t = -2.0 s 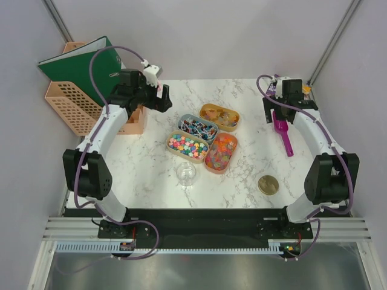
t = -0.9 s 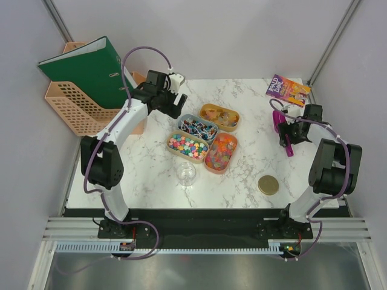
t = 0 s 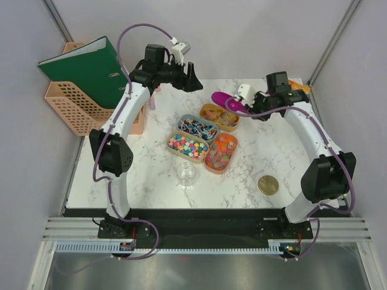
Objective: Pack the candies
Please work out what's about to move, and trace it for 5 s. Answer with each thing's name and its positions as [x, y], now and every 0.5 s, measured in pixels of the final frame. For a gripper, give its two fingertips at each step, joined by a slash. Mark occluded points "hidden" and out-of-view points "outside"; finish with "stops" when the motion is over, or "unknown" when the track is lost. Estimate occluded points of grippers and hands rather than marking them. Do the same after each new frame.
purple plastic scoop: [233, 105] [223, 108] [221, 112] [219, 117] [218, 121] [217, 119] [217, 118] [217, 116] [222, 112] [229, 106] [251, 104]
robot's left gripper: [192, 82]/[203, 87] [198, 93]/[206, 95] [202, 99]/[206, 100] [204, 105]/[204, 105] [201, 116]/[201, 116] [202, 114]/[202, 114] [202, 113]/[202, 113] [202, 112]/[202, 112] [202, 111]/[202, 111] [193, 103]/[197, 102] [170, 99]/[180, 103]
robot's right gripper: [254, 116]/[256, 112] [244, 118]/[245, 114] [239, 115]/[240, 111] [239, 122]/[247, 102] [237, 117]/[245, 99] [233, 131]/[237, 112] [230, 131]/[233, 117] [228, 127]/[231, 116] [230, 123]/[232, 117] [238, 114]/[240, 109] [259, 107]/[260, 103]

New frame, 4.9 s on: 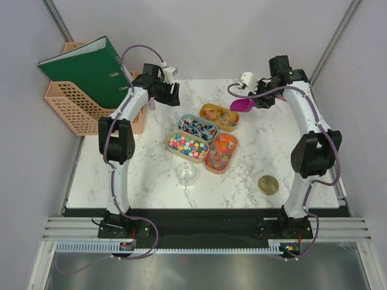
purple plastic scoop: [250, 104] [254, 105] [252, 106] [251, 107] [251, 113] [246, 117] [240, 119] [233, 120] [229, 121] stops
robot's left gripper: [169, 100]/[180, 104] [179, 99]/[189, 104] [190, 98]/[198, 102] [198, 106]/[204, 110] [199, 113]/[205, 116] [200, 114]/[206, 116] [200, 114]/[206, 117] [200, 115]/[206, 117] [200, 114]/[205, 117] [198, 114]/[205, 117] [194, 109]/[203, 113]
robot's right gripper: [257, 106]/[258, 102] [259, 106]/[260, 102] [257, 107]/[257, 103] [257, 108]/[258, 103] [257, 114]/[257, 109] [257, 116]/[258, 111] [252, 120]/[252, 115] [245, 121]/[246, 117] [241, 126]/[243, 122] [240, 129]/[242, 125] [239, 130]/[241, 126]

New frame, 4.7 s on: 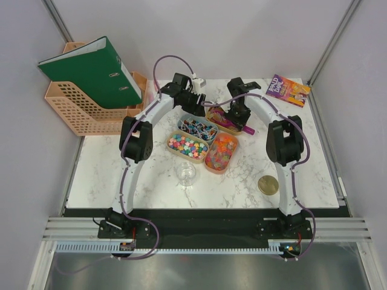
purple plastic scoop: [229, 121] [230, 119] [232, 118] [232, 114] [226, 128] [217, 153] [212, 157] [209, 159] [207, 157] [207, 154] [208, 150]
robot's left gripper: [196, 111]/[205, 115] [194, 109]/[202, 114] [176, 98]/[187, 103] [165, 96]/[179, 103] [148, 104]/[167, 111] [139, 130]/[157, 137] [137, 137]/[155, 143] [135, 137]/[154, 144] [135, 137]/[154, 144] [135, 138]/[154, 144] [147, 141]/[163, 147]
robot's right gripper: [240, 130]/[242, 126] [239, 130]/[241, 126] [242, 129]/[244, 126] [242, 124]/[244, 121] [243, 134]/[244, 129] [236, 158]/[234, 152] [229, 155]/[227, 150] [227, 153]/[224, 148] [223, 149]/[220, 144] [221, 146]/[218, 141] [220, 141]/[218, 136]

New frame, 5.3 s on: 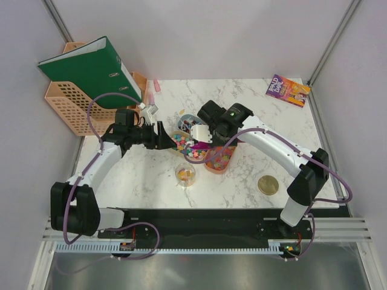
purple plastic scoop: [211, 143] [205, 141] [201, 142] [200, 142] [200, 141] [200, 141] [200, 141] [200, 140] [205, 140] [217, 135] [226, 121]
robot's left gripper: [167, 144]/[176, 145] [176, 139]/[181, 137] [180, 137]/[182, 137] [182, 140]/[182, 140] [183, 140]/[183, 140] [183, 140]/[183, 140] [183, 139]/[183, 139] [183, 139]/[183, 139] [182, 139]/[181, 138] [172, 121]/[174, 121] [170, 119]/[170, 119]
robot's right gripper: [232, 143]/[231, 137] [223, 142]/[223, 136] [220, 142]/[219, 136] [224, 151]/[224, 134] [222, 155]/[223, 132] [221, 144]/[222, 128] [223, 150]/[223, 137] [222, 148]/[222, 139] [221, 142]/[221, 138] [236, 137]/[238, 132] [238, 123]/[240, 118]

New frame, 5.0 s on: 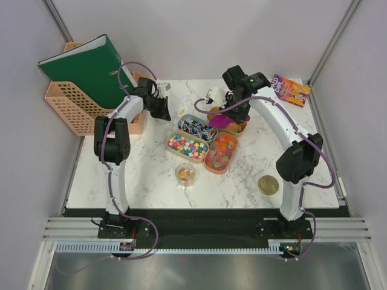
purple plastic scoop: [227, 120] [226, 129] [223, 129] [215, 128] [211, 129] [212, 132] [211, 134] [210, 131] [212, 136] [211, 159] [208, 160]
blue-grey tray of lollipops: [198, 129] [198, 129] [201, 130] [208, 133] [209, 134] [209, 134] [209, 134] [209, 134] [209, 134] [209, 134] hidden
orange tray of gummy candies: [221, 153] [221, 153] [223, 154] [227, 156] stops
robot's left gripper: [171, 119]/[171, 119] [178, 123]/[178, 123] [182, 129]/[182, 129] [187, 131]/[187, 131] [187, 130]/[187, 130] [186, 130]/[188, 131] [181, 125]/[185, 127] [176, 121]/[181, 124] [151, 112]/[169, 119] [146, 122]/[164, 129] [145, 121]/[163, 128]
robot's right gripper: [238, 122]/[240, 118] [236, 130]/[237, 125] [236, 130]/[237, 126] [232, 127]/[233, 123] [230, 132]/[230, 128] [233, 138]/[234, 134] [230, 142]/[231, 138] [229, 141]/[230, 137] [235, 140]/[235, 135] [234, 158]/[233, 153] [234, 152]/[232, 147]

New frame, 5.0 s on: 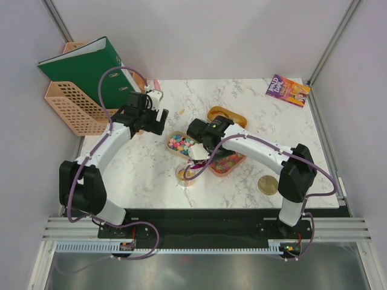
purple plastic scoop: [208, 159] [207, 155] [207, 152] [204, 137] [202, 133] [198, 127] [199, 126] [207, 137] [213, 147] [212, 147] [208, 148]
robot's left gripper: [145, 121]/[163, 128] [145, 121]/[163, 127] [145, 120]/[163, 126] [166, 130]/[166, 130] [181, 128]/[181, 128] [183, 129]/[183, 129] [183, 126]/[183, 126] [167, 116]/[167, 116] [163, 136]/[163, 136] [167, 144]/[167, 144] [169, 146]/[169, 146]
robot's right gripper: [233, 152]/[231, 147] [230, 147]/[228, 142] [228, 140]/[225, 135] [232, 132]/[232, 127] [225, 135]/[225, 130] [216, 128]/[217, 123] [211, 125]/[212, 120] [222, 145]/[223, 140] [225, 147]/[226, 142] [224, 146]/[225, 141] [220, 147]/[221, 142]

